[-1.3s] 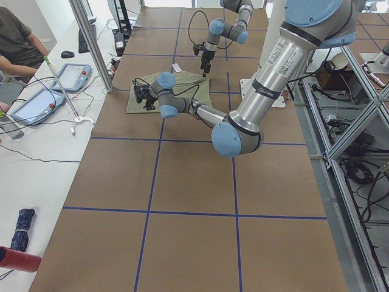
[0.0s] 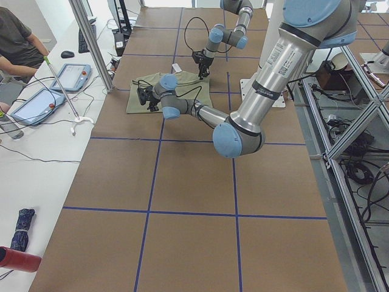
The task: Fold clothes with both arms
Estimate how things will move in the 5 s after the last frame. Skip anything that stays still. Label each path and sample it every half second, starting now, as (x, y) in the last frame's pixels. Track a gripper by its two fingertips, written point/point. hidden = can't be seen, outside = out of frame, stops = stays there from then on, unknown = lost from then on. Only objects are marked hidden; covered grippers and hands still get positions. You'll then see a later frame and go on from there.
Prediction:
robot's right gripper: (201, 80)/(200, 76) (200, 78)/(200, 78) (201, 75)/(201, 75) (202, 75)/(202, 74) (204, 76)/(202, 71) (202, 75)/(204, 71) (203, 76)/(206, 72) (203, 77)/(207, 73) (202, 77)/(207, 74) (203, 78)/(206, 75) (205, 77)/(205, 77)

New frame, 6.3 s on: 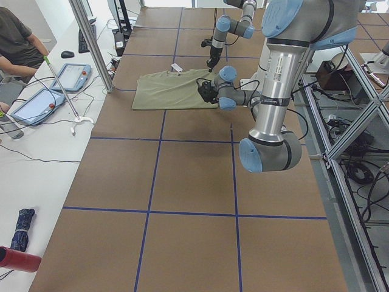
olive green shirt: (176, 90) (176, 90) (176, 90) (175, 90) (182, 89) (187, 89) (182, 91) (180, 92) (178, 93) stops
robot's left gripper: (207, 101)/(202, 94) (217, 108)/(212, 101) (217, 108)/(213, 103) (216, 102)/(215, 101) (222, 91)/(222, 90) (228, 74)/(227, 74) (199, 76)/(199, 75) (174, 84)/(174, 83) (167, 93)/(166, 93) (151, 108)/(149, 102) (148, 109)/(146, 100)
robot's right gripper: (210, 72)/(211, 72) (211, 72)/(211, 72) (211, 72)/(211, 72) (211, 72)/(211, 72) (213, 71)/(213, 70) (212, 59)/(212, 59) (192, 58)/(192, 58) (174, 67)/(175, 67) (167, 74)/(167, 74) (153, 73)/(159, 73) (145, 63)/(155, 63)

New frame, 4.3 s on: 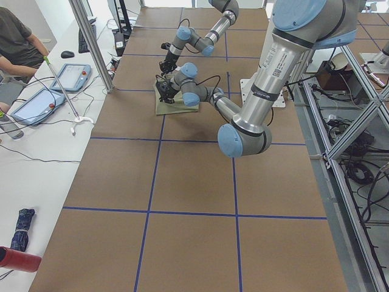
robot's left gripper: (160, 101)/(160, 100) (147, 111)/(144, 101) (153, 109)/(152, 99) (148, 127)/(152, 118) (133, 155)/(141, 145) (134, 175)/(144, 158) (148, 178)/(158, 159) (160, 192)/(168, 172) stops
robot's right gripper: (162, 76)/(164, 76) (146, 67)/(155, 66) (150, 56)/(157, 54) (161, 31)/(164, 27) (172, 14)/(172, 10) (185, 10)/(185, 5) (190, 7)/(190, 2) (191, 7)/(191, 2) (193, 10)/(192, 4) stops

